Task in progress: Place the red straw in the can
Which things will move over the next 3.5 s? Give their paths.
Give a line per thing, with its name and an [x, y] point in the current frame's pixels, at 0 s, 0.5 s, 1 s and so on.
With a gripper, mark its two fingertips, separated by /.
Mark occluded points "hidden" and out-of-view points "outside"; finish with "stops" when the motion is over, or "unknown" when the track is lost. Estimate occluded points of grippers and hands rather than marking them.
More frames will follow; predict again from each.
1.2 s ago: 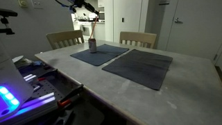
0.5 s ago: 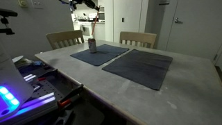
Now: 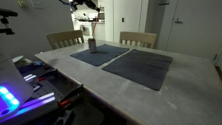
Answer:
red straw: [96, 21] [96, 25] [95, 28] [95, 31] [93, 36] [93, 37] [91, 38] [88, 39]
soda can: [92, 45] [92, 45] [92, 45] [92, 46] [91, 46] [90, 46] [89, 46] [87, 47]
gripper: [99, 11]/[99, 11] [99, 15]/[99, 15] [99, 18]/[98, 18] [97, 22]/[97, 22] [96, 28]/[96, 28] [96, 29]/[96, 29] [94, 30]/[94, 30] [90, 29]/[90, 30]

